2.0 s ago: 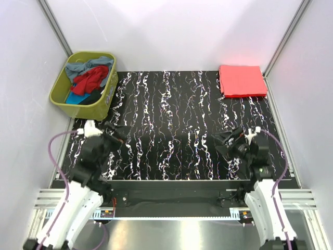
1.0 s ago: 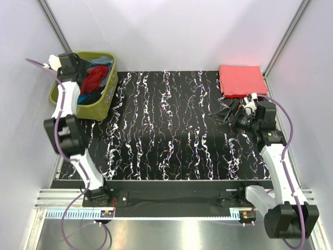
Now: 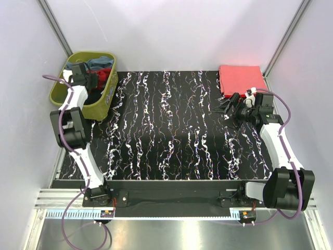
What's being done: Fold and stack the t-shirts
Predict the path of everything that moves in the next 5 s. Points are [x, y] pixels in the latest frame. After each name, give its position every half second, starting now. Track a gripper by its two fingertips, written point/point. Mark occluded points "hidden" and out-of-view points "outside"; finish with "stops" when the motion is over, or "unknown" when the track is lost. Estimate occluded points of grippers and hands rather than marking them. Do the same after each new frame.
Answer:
dark red t-shirt: [93, 79] [100, 64] [132, 102] [167, 149] [168, 152] [168, 152] [173, 148] [181, 135] [178, 121] [178, 130] [163, 135]
left gripper: [97, 77]/[96, 85] [107, 46]/[106, 50] [137, 79]/[135, 92] [171, 123]/[167, 146] [147, 120]/[147, 139] [153, 127]/[150, 138] [150, 129]/[148, 130] [131, 109]/[130, 112] [112, 103]/[112, 106] [124, 121]/[123, 123] [123, 113]/[119, 135]
right gripper: [214, 109]/[224, 122] [211, 113]/[221, 125] [205, 122]/[215, 133] [199, 133]/[209, 142] [188, 143]/[203, 148] [184, 147]/[197, 149] [197, 142]/[201, 143] [218, 127]/[220, 129] [240, 111]/[241, 114] [199, 90]/[201, 92] [191, 111]/[207, 112]

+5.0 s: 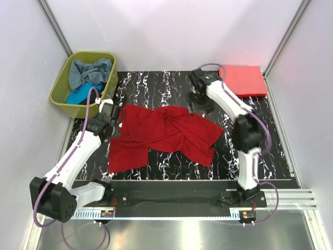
left gripper: [123, 112]/[119, 135] [128, 122]/[129, 141] [129, 125]/[132, 144] [130, 127]/[131, 146] [123, 154]/[113, 164] [128, 155]/[118, 165] [155, 147]/[145, 155] [150, 157]/[138, 166] [157, 163]/[144, 172] [157, 167]/[144, 176] [153, 166]/[142, 175]
right gripper: [190, 113]/[208, 113] [197, 138]/[210, 140] [210, 139]/[217, 141] [213, 125]/[228, 129] [209, 137]/[220, 148] [206, 140]/[218, 151] [206, 140]/[218, 151] [206, 141]/[217, 152] [206, 141]/[218, 152] [206, 142]/[218, 153] [205, 148]/[216, 159]

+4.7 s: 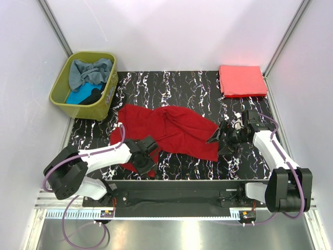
dark red t-shirt: [163, 136] [163, 136] [163, 136] [163, 136] [163, 137] [167, 126] [169, 123] stops
left gripper: [157, 167]/[144, 176] [151, 166]/[141, 174] [145, 166]/[133, 173] [140, 149]/[126, 156] [136, 129]/[122, 134] [148, 110]/[131, 112] [138, 130]/[123, 140] [127, 149]/[115, 162] [125, 150]/[115, 162] [125, 150]/[116, 161] [125, 149]/[119, 158]
right gripper: [206, 142]/[218, 153] [205, 151]/[215, 163] [204, 153]/[214, 165] [203, 143]/[212, 150] [203, 132]/[211, 133] [207, 127]/[217, 130] [207, 128]/[219, 132] [206, 134]/[219, 138] [205, 137]/[219, 140] [205, 137]/[219, 140] [209, 151]/[219, 158]

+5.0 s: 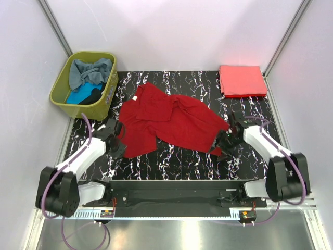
dark red t-shirt: [170, 122] [170, 122] [171, 122] [171, 122] [171, 121] [164, 113] [147, 111] [150, 133] [174, 143] [185, 135] [185, 131]
left gripper: [125, 148]/[119, 158] [128, 149]/[123, 154] [129, 149]/[125, 152] [129, 149]/[126, 153] [124, 137]/[122, 140] [108, 97]/[106, 99] [43, 55]/[41, 58] [69, 32]/[68, 35] [141, 61]/[140, 64] [161, 75]/[159, 78] [156, 74]/[154, 76]
right gripper: [209, 152]/[219, 159] [214, 151]/[222, 159] [217, 152]/[223, 159] [218, 151]/[222, 157] [221, 144]/[224, 149] [234, 111]/[235, 114] [266, 112]/[267, 115] [265, 116]/[266, 119] [249, 110]/[251, 112] [245, 105]/[247, 107] [246, 103]/[248, 105]

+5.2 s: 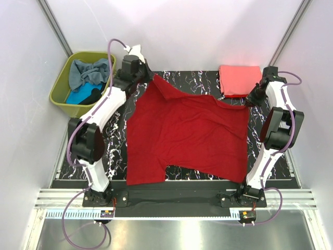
dark red t-shirt: [185, 132] [184, 127] [184, 122] [184, 118] [184, 119] [185, 120] [185, 120] [185, 120] [185, 120] [185, 120] [185, 111]
left gripper: [153, 77]/[152, 79] [151, 69]/[150, 71] [149, 61]/[148, 63] [147, 59]/[146, 61] [148, 64]/[147, 66] [149, 69]/[147, 71] [150, 71]/[149, 73] [150, 71]/[149, 73] [150, 71]/[149, 73] [150, 69]/[148, 71] [141, 48]/[139, 52]
right gripper: [246, 103]/[248, 105] [242, 95]/[244, 97] [239, 87]/[241, 89] [238, 79]/[240, 81] [237, 81]/[240, 85] [236, 83]/[240, 89] [234, 81]/[239, 87] [234, 82]/[238, 88] [234, 81]/[236, 85] [235, 80]/[236, 81] [245, 62]/[246, 64]

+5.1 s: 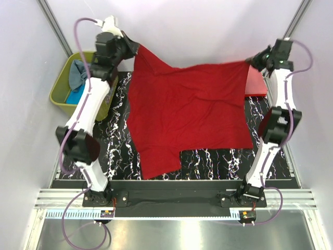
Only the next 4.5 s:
dark red t-shirt: [185, 109] [166, 69] [164, 71] [164, 80] [145, 79] [132, 100] [161, 147] [177, 152] [180, 139] [182, 137]
left gripper: [140, 45]/[138, 49] [97, 6]/[95, 10] [72, 1]/[71, 4] [61, 1]/[61, 4] [47, 0]/[47, 3] outside [118, 53]/[117, 56] [144, 80]/[142, 82] [148, 75]/[146, 78] [144, 76]/[141, 81]
right gripper: [246, 60]/[248, 62] [263, 29]/[265, 32] [267, 25]/[268, 28] [270, 30]/[271, 33] [279, 46]/[280, 49] [275, 76]/[276, 79] [254, 105]/[255, 108] [242, 104]/[244, 106] [240, 95]/[243, 98] [236, 97]/[243, 101]

